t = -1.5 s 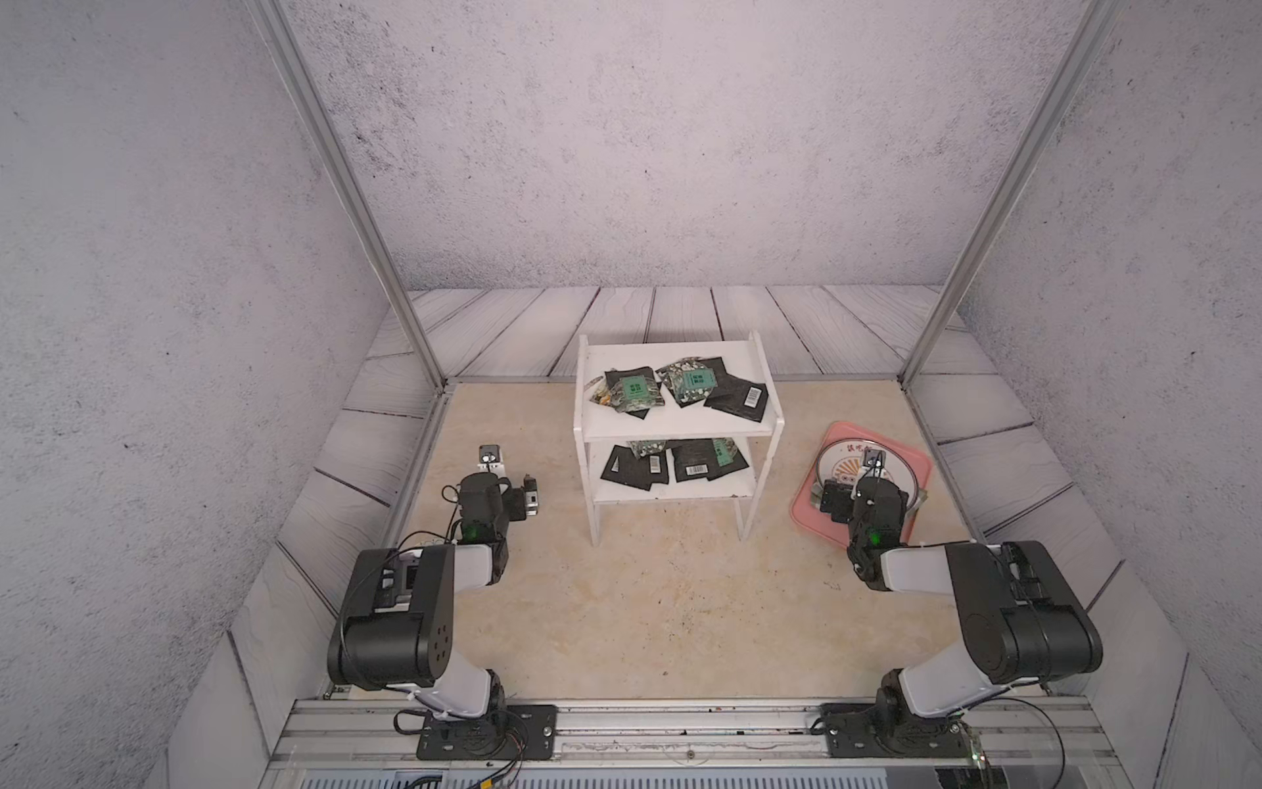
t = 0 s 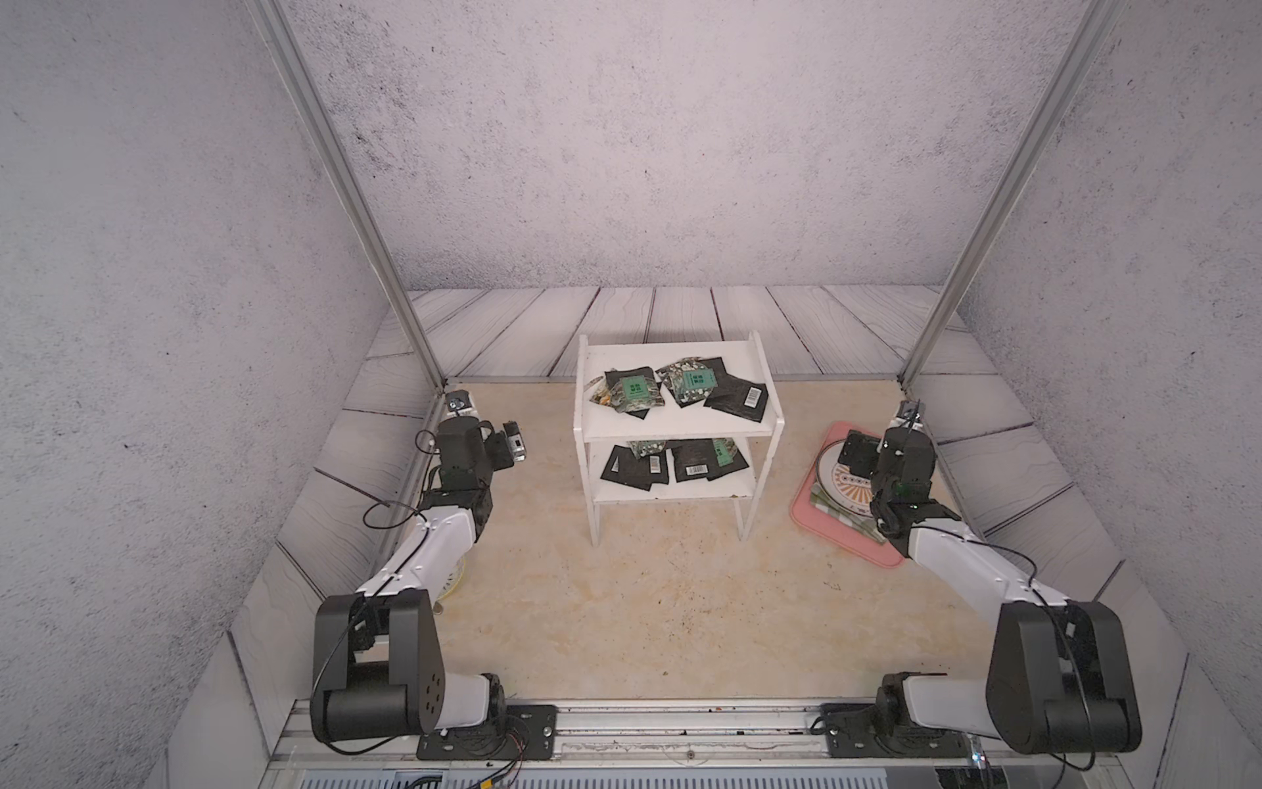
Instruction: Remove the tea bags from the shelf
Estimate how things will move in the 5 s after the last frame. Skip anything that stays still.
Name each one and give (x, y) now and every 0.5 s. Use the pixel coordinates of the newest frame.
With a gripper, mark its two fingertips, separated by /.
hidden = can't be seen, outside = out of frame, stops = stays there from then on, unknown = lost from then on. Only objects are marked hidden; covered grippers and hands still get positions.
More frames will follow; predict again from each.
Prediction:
green and black tea bag: (694, 381) (694, 381) (694, 381) (694, 381) (694, 381) (693, 381) (692, 382) (689, 379) (684, 373) (709, 356) (714, 367)
green and black tea bag: (684, 381) (684, 381) (684, 381) (684, 381) (684, 381) (684, 381) (684, 381) (685, 381) (686, 381) (717, 369) (722, 367)
robot's left gripper: (461, 438)/(510, 426) (485, 409)/(513, 384) (519, 406)/(542, 385) (548, 417)/(573, 397) (556, 421)/(581, 402) (557, 423)/(582, 404) (558, 422)/(583, 404) (559, 422)/(584, 404) (559, 422)/(584, 404) (555, 411)/(581, 392) (554, 397)/(580, 376)
robot's right gripper: (857, 433)/(910, 449) (869, 385)/(908, 410) (830, 357)/(864, 373) (751, 352)/(782, 356) (712, 365)/(741, 368) (703, 370)/(727, 372) (706, 371)/(718, 372) (710, 364)/(713, 364) (704, 350)/(705, 350) (713, 324)/(714, 324) (712, 316)/(716, 319)

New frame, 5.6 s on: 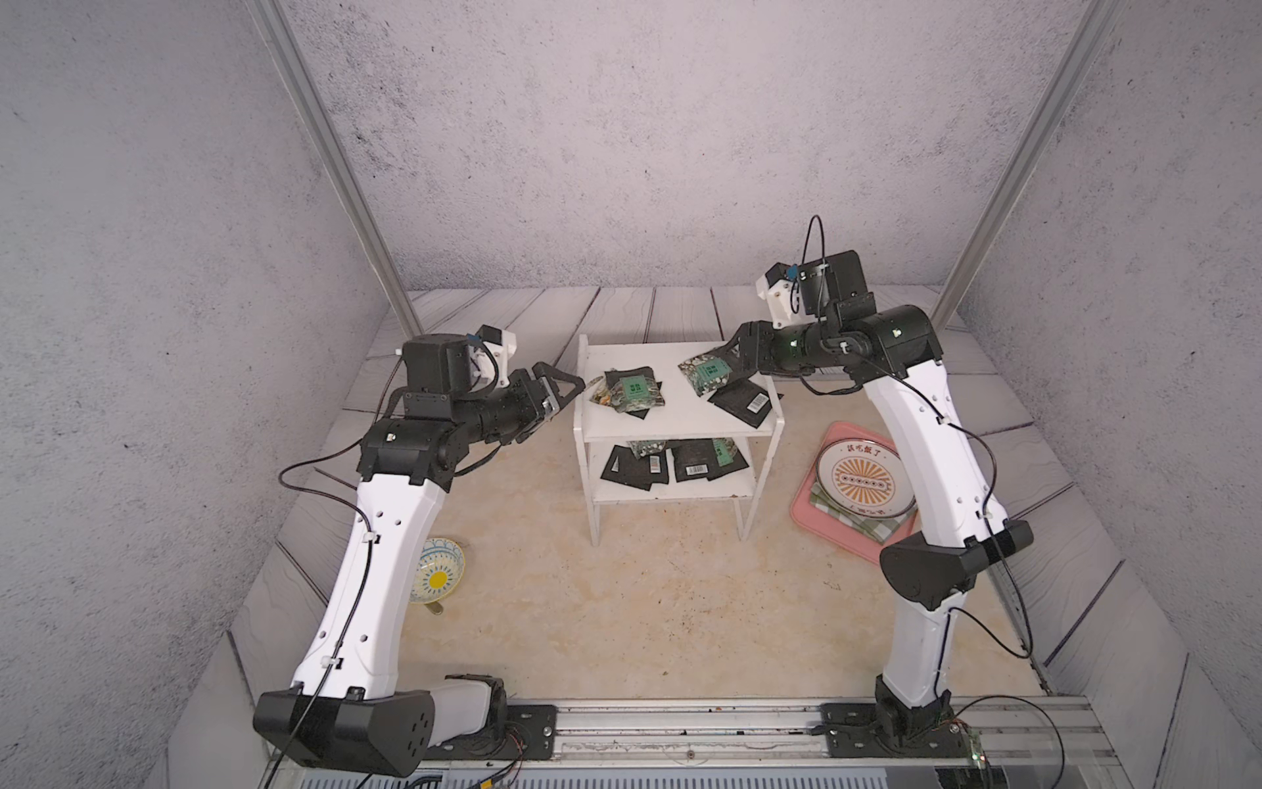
green and black tea bag: (714, 371) (707, 370) (696, 371) (687, 370) (686, 363) (697, 348) (708, 333) (742, 353) (792, 396) (827, 452) (806, 547)
green and black tea bag: (722, 367) (718, 367) (709, 367) (700, 368) (696, 368) (700, 367) stops
robot's left gripper: (558, 405)/(583, 384) (559, 409)/(584, 387) (560, 411)/(585, 390) (559, 408)/(582, 389) (560, 408)/(582, 389) (560, 408)/(583, 389) (560, 409)/(583, 390) (559, 412)/(582, 392) (559, 435)/(584, 417) (558, 481)/(586, 466) (566, 517)/(594, 502)
robot's right gripper: (721, 354)/(749, 358) (717, 361)/(743, 363) (704, 361)/(723, 365) (699, 362)/(716, 367) (699, 359)/(703, 361) (707, 351)/(707, 351) (711, 326)/(711, 327) (743, 293)/(743, 293) (818, 337)/(818, 338) (835, 451)/(836, 451) (813, 540)/(814, 541)

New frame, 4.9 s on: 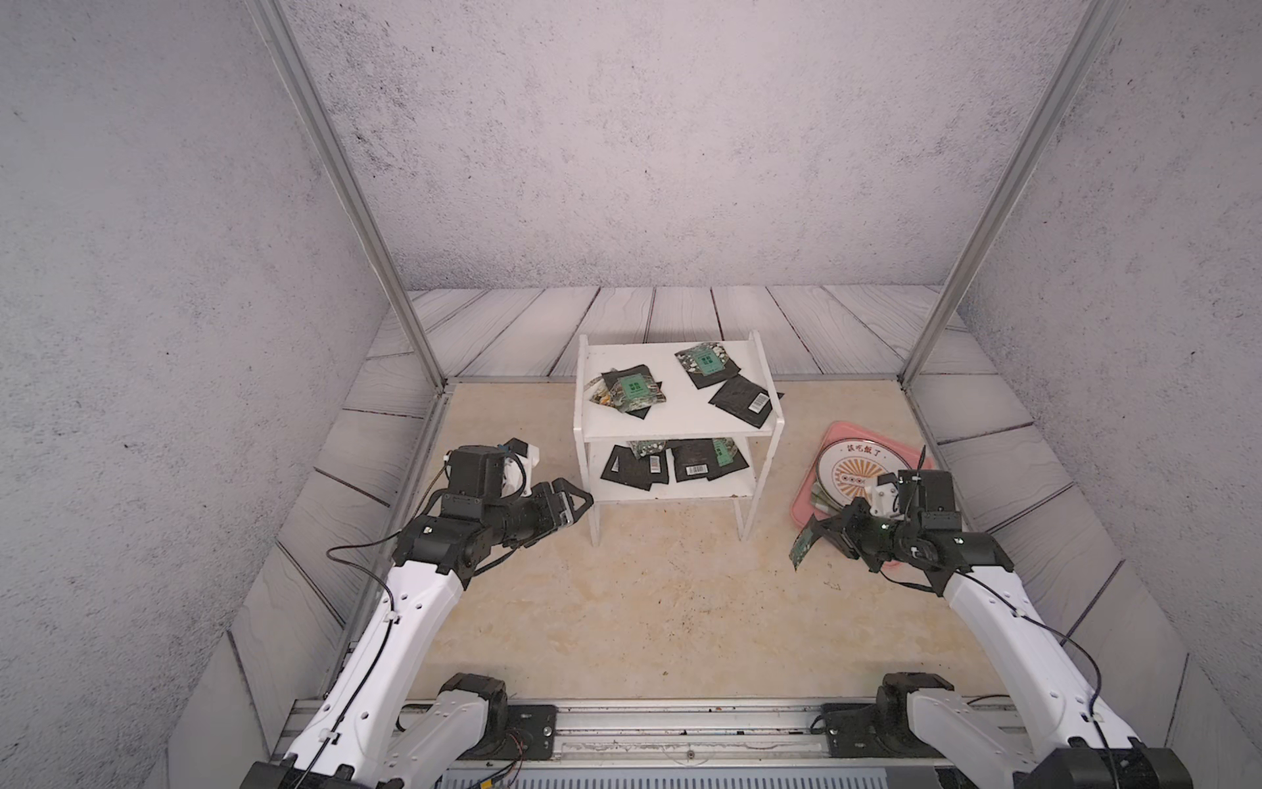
green and black tea bag: (808, 540) (795, 572) (807, 575) stops
robot's left gripper: (564, 515)/(592, 499) (571, 519)/(599, 504) (572, 522)/(600, 507) (573, 523)/(601, 508) (574, 524)/(601, 509) (569, 512)/(598, 496) (559, 481)/(590, 465) (560, 463)/(592, 445) stops
robot's right gripper: (817, 526)/(817, 527) (816, 565)/(816, 565) (836, 578)/(836, 579) (835, 577)/(840, 582) (832, 580)/(848, 594) (836, 534)/(859, 550) (830, 457)/(858, 469) (785, 399)/(829, 398) (715, 408)/(753, 381) (704, 422)/(745, 391) (695, 434)/(733, 401)

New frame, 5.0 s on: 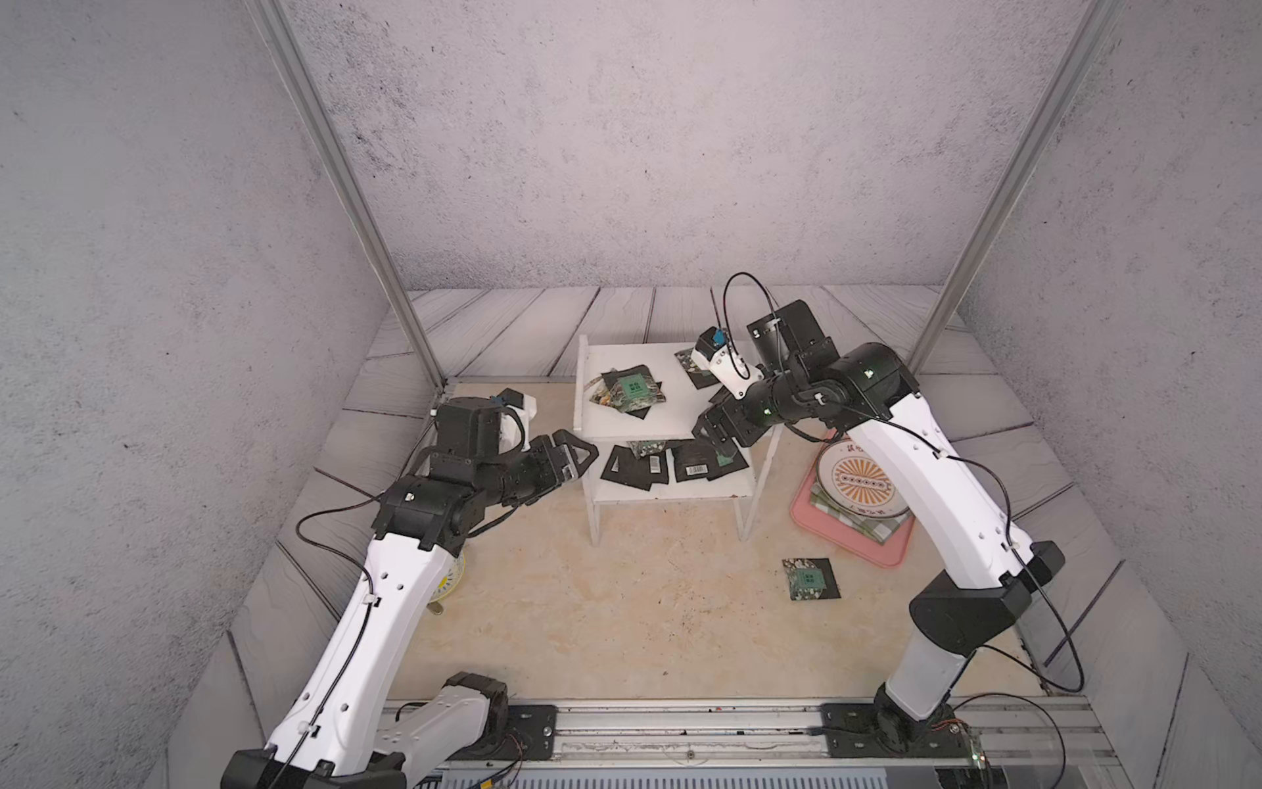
black tea bag with barcode: (739, 400) (735, 402) (722, 411) (723, 415) (722, 418) (723, 418) (727, 418) (743, 429) (778, 487) (784, 546) (786, 585)
robot's left gripper: (566, 469)/(597, 452) (567, 471)/(597, 453) (567, 472)/(597, 453) (567, 475)/(597, 456) (568, 478)/(597, 459) (568, 478)/(597, 459) (568, 479)/(597, 459) (568, 478)/(597, 458) (569, 480)/(598, 460) (567, 493)/(596, 474) (567, 500)/(597, 481)
robot's right gripper: (693, 435)/(731, 403) (681, 441)/(713, 409) (687, 430)/(726, 389) (689, 441)/(725, 400) (702, 439)/(727, 413) (707, 435)/(720, 421) (717, 422)/(722, 418) (723, 421)/(725, 419) (769, 489)/(771, 487) (772, 547)/(775, 545) (772, 576)/(775, 574)

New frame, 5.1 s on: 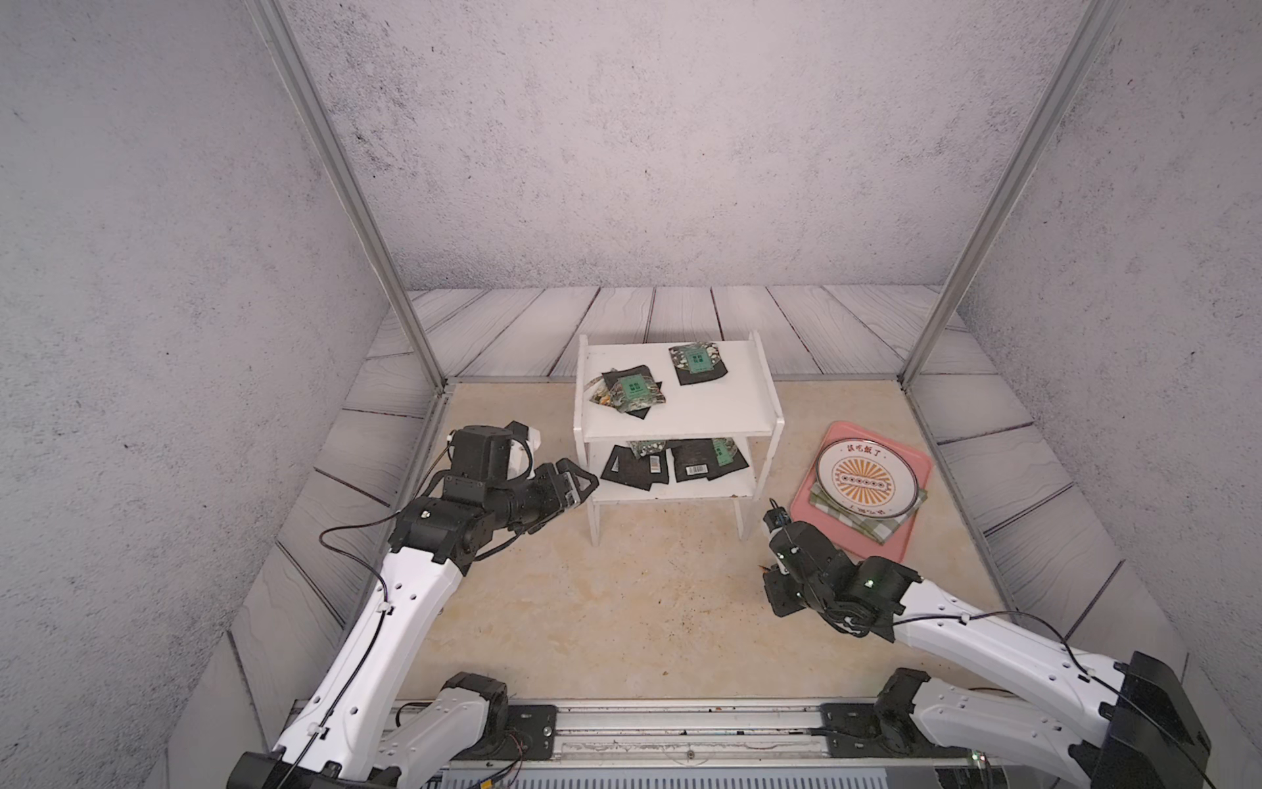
robot's left gripper: (567, 500)/(597, 481) (568, 500)/(597, 481) (568, 501)/(598, 482) (568, 501)/(597, 483) (560, 488)/(591, 472) (554, 457)/(586, 442) (560, 439)/(593, 423) stops
robot's right gripper: (772, 577)/(775, 576) (757, 575)/(762, 573) (748, 579)/(764, 573) (744, 577)/(763, 571) (740, 546)/(764, 537) (727, 493)/(756, 478) (701, 422)/(740, 411) (711, 373)/(749, 371) (697, 357)/(732, 357) (688, 356)/(721, 353) (688, 360)/(713, 354)

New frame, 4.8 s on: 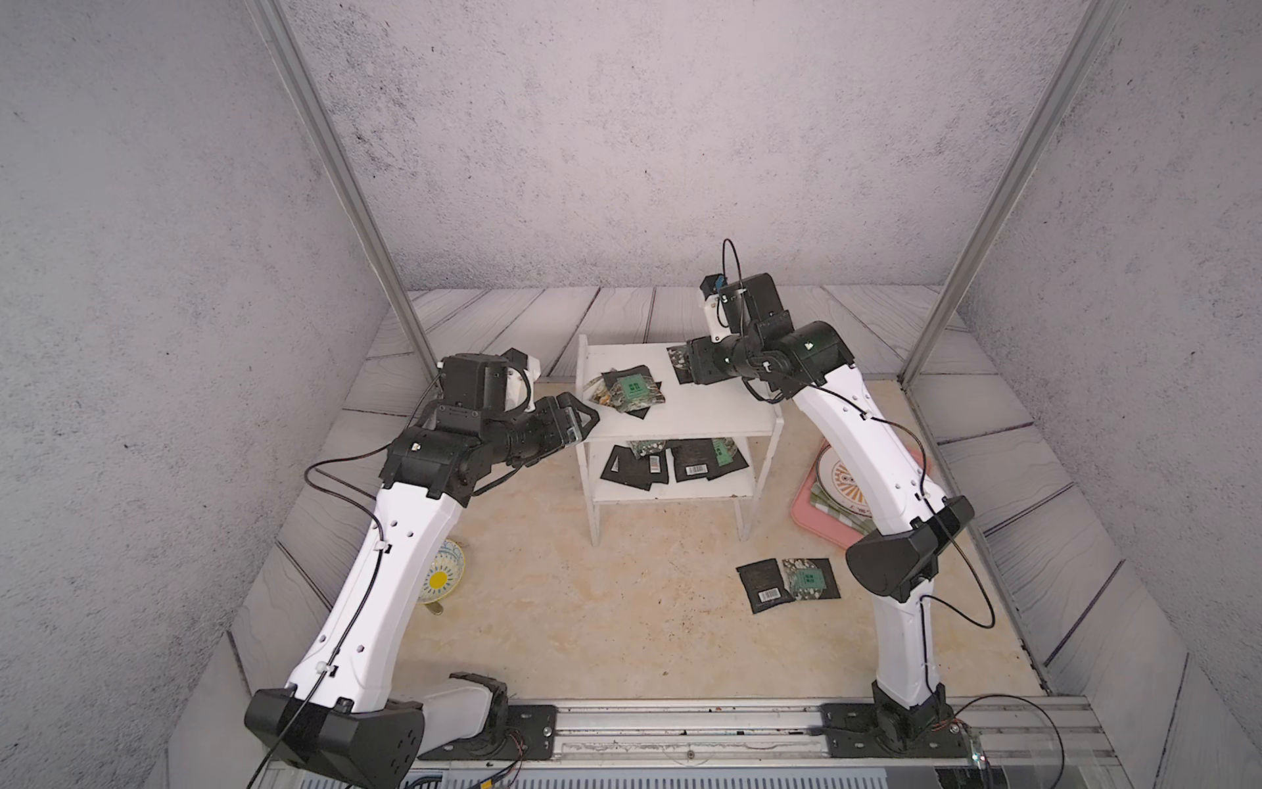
green and black tea bag: (694, 363) (697, 361) (698, 365) (701, 373) (710, 381) (719, 387) (740, 415) (756, 483) (758, 551) (746, 573) (731, 578)
robot's left gripper: (566, 433)/(598, 417) (567, 433)/(598, 416) (566, 435)/(598, 418) (567, 438)/(598, 420) (565, 437)/(597, 420) (563, 445)/(594, 427) (557, 471)/(588, 456) (562, 509)/(593, 497) (574, 535)/(605, 525) (577, 555)/(609, 546) (580, 558)/(612, 548)
robot's right gripper: (686, 361)/(716, 354) (692, 359)/(708, 356) (699, 363)/(708, 362) (704, 369)/(710, 368) (718, 369)/(723, 368) (728, 375)/(730, 375) (753, 395)/(754, 395) (779, 475)/(780, 475) (772, 546)/(773, 546) (756, 567)/(757, 567) (740, 571)/(741, 571)

